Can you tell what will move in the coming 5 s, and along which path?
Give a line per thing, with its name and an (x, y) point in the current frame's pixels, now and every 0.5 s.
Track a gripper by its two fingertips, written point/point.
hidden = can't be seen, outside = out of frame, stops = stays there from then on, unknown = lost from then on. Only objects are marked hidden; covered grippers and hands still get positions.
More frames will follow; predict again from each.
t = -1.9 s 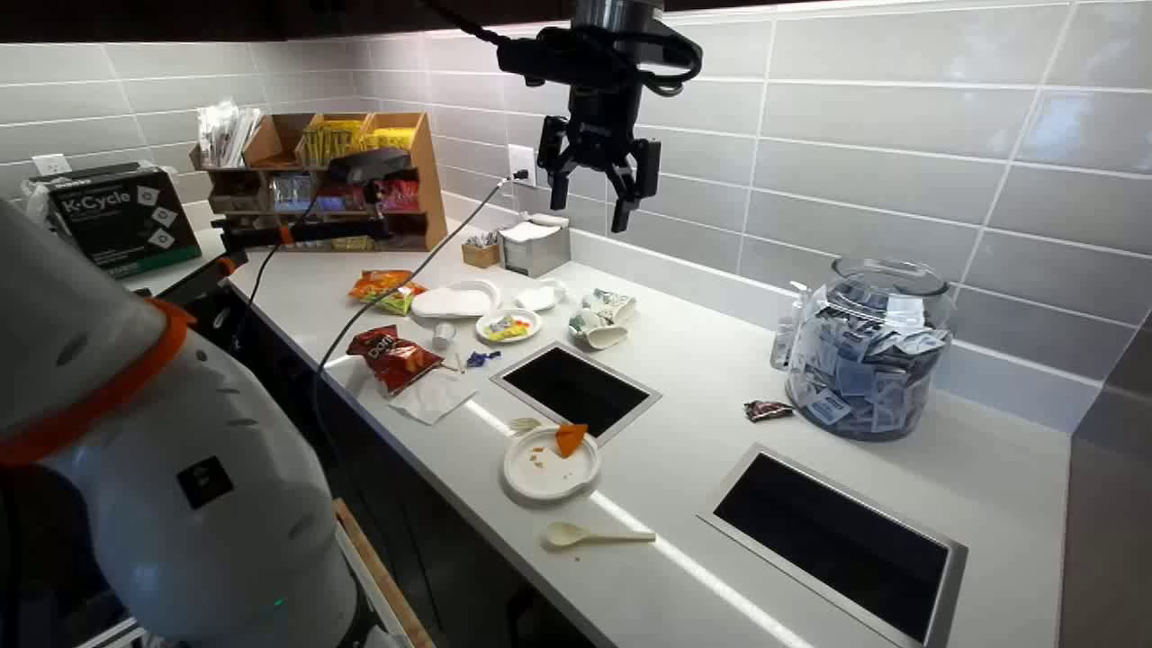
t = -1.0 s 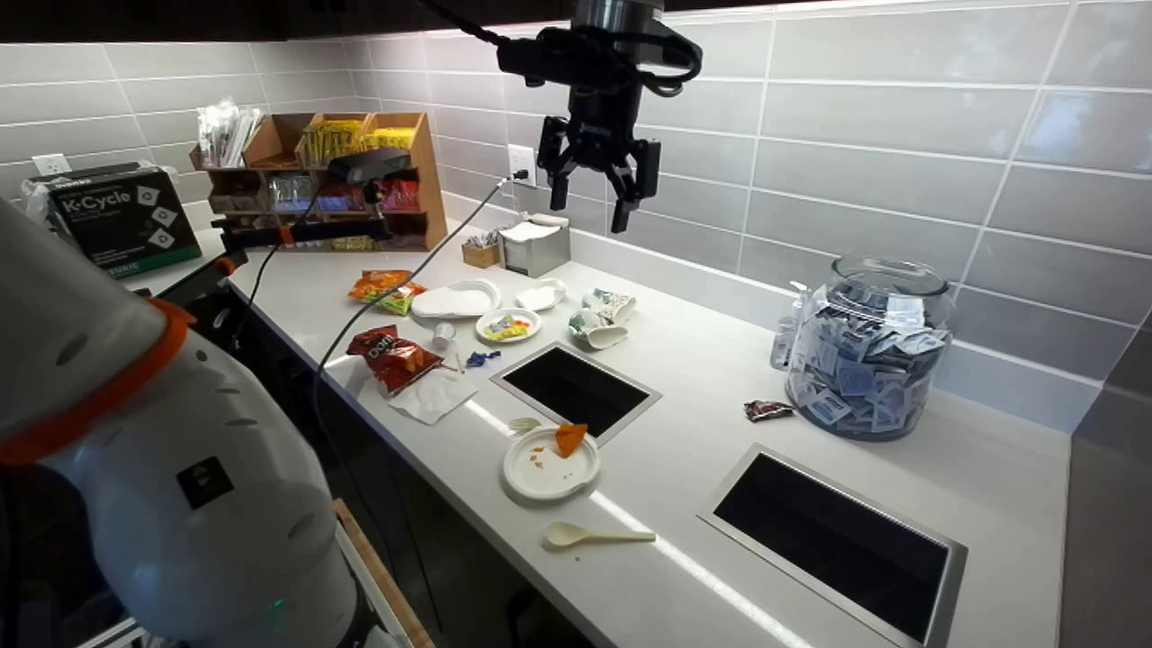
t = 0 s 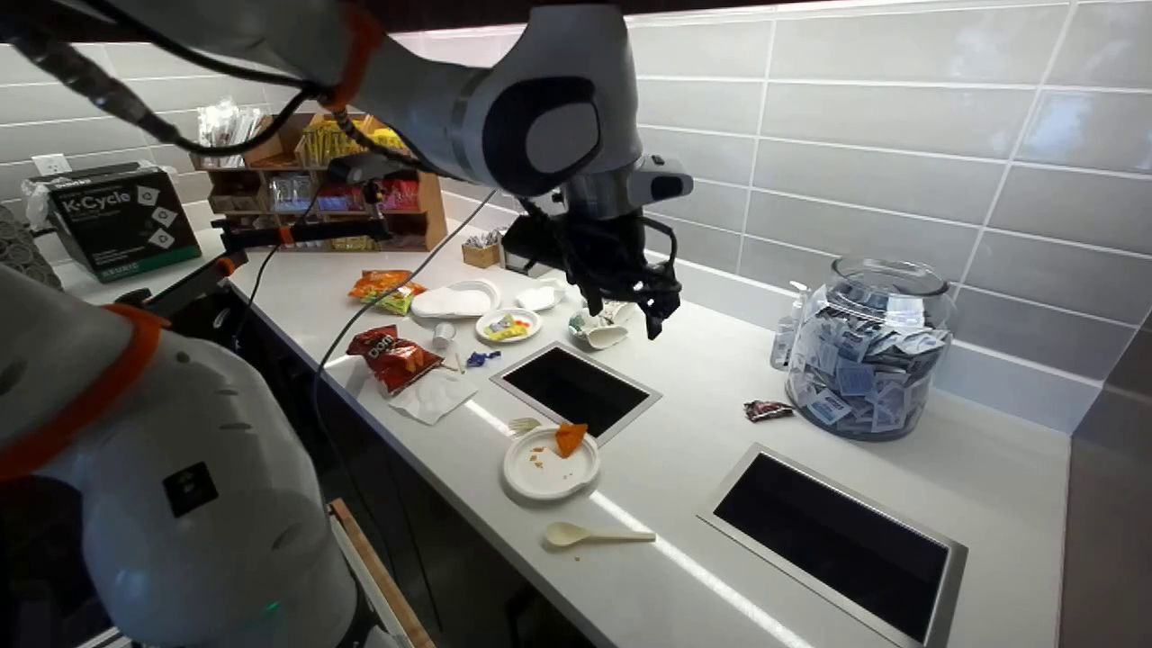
gripper: (654, 335)/(599, 315) (662, 344)/(609, 323) (678, 395)/(631, 363) (642, 472)/(612, 427) (639, 482)/(620, 434) (633, 494)/(616, 445) (628, 520)/(614, 466) (615, 540)/(600, 483) (611, 545)/(595, 489) (607, 537)/(599, 512) (605, 539)/(597, 512)

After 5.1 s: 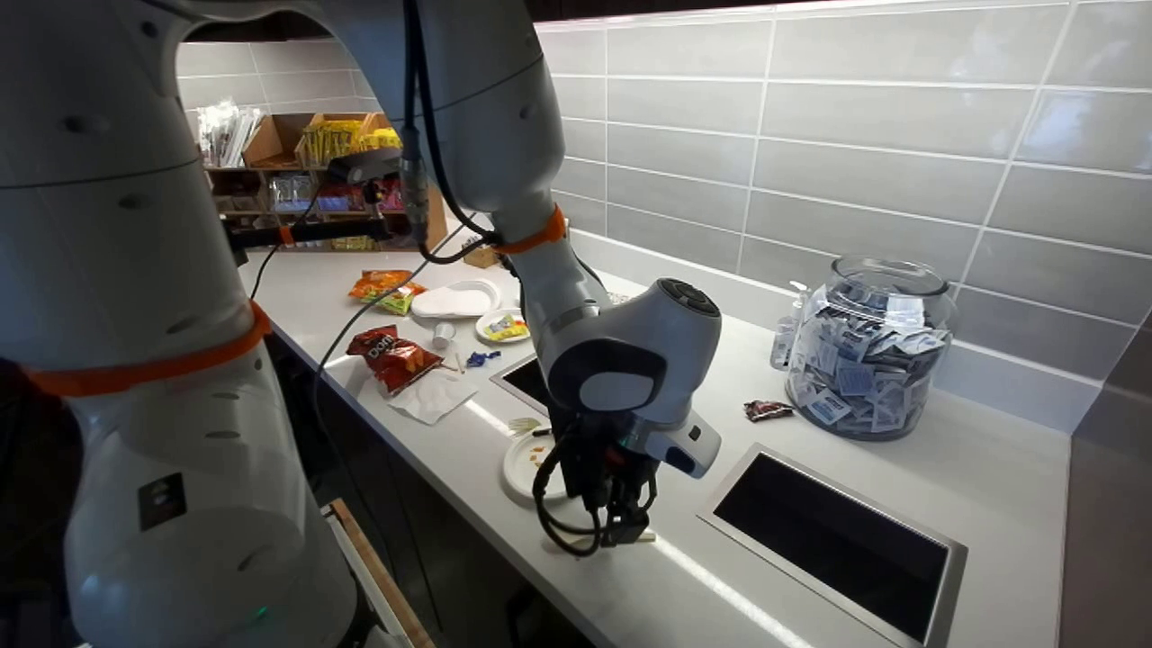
cream plastic spoon: (590, 535) (590, 535) (589, 536) (591, 522) (590, 498) (575, 470) (543, 449) (529, 443) stops
gripper: (607, 543)/(596, 508) (613, 548)/(600, 505) (611, 537)/(608, 527) (612, 526)/(609, 518) (615, 499)/(611, 491) (595, 461)/(589, 455) (555, 438)/(548, 435) (538, 430)/(530, 427) (535, 427)/(527, 425) (521, 418)/(514, 418) (524, 414)/(517, 415)

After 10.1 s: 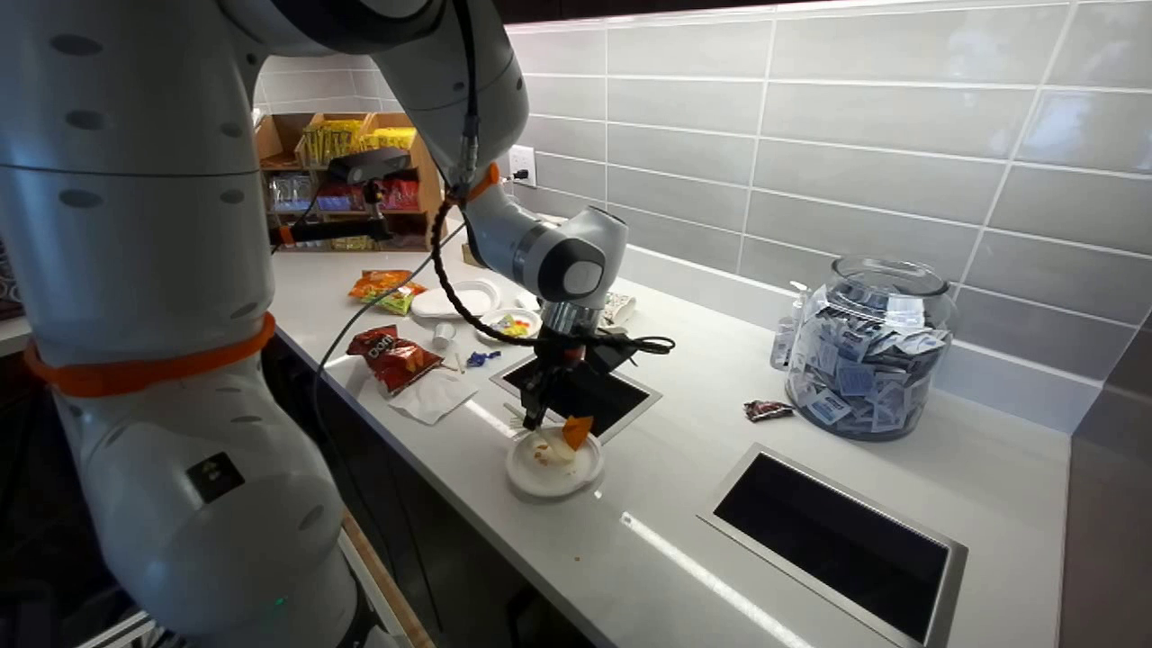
cream plastic spoon: (551, 441) (554, 438) (558, 436) (558, 429) (558, 424) (558, 419) (557, 415) (557, 407) (560, 398) stops
gripper: (534, 425)/(530, 428) (538, 422)/(534, 424) (539, 419)/(536, 422) (539, 414)/(536, 417) (538, 409)/(535, 412) (538, 405)/(535, 408) (538, 401)/(535, 404) (537, 395)/(535, 398) (540, 385)/(537, 388) stops

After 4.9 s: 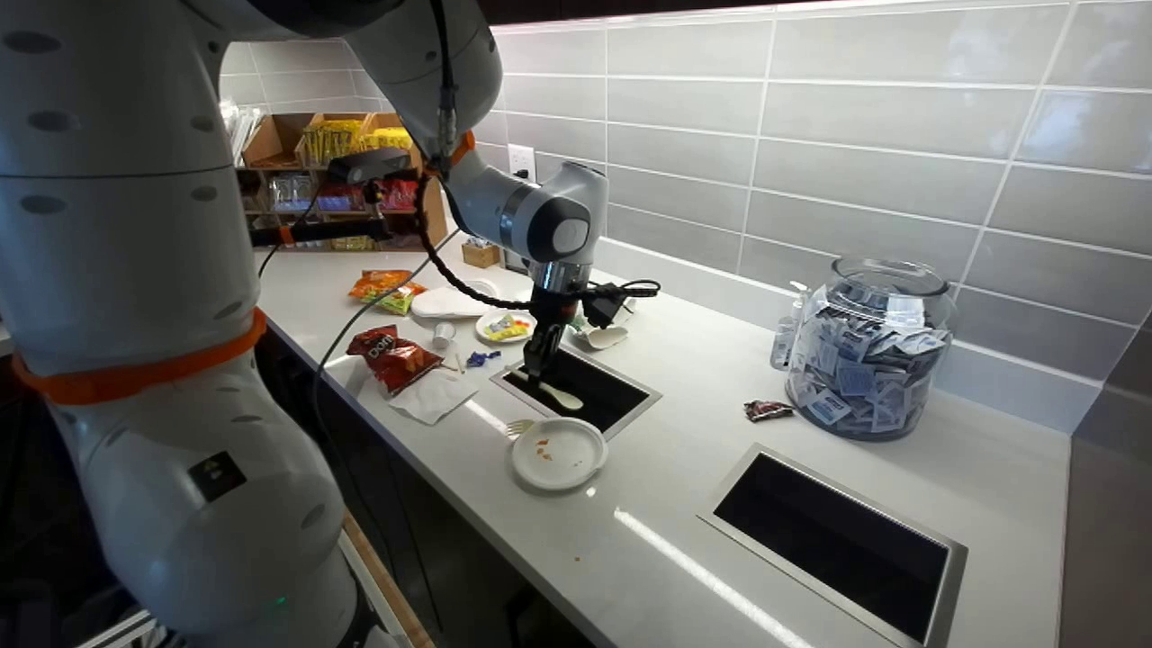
cream plastic spoon: (558, 394) (559, 393) (560, 392) (587, 388) (608, 396) (617, 415) (634, 442) (643, 476) (631, 501) stops
gripper: (537, 383)/(535, 386) (533, 383)/(530, 386) (540, 379)/(536, 383) (572, 371)/(567, 375) (597, 379)/(591, 382) (612, 396)/(605, 398) (639, 423)/(631, 424) (654, 458)/(645, 457) (644, 479)/(637, 477) (659, 480)/(625, 468) (672, 464)/(622, 440)

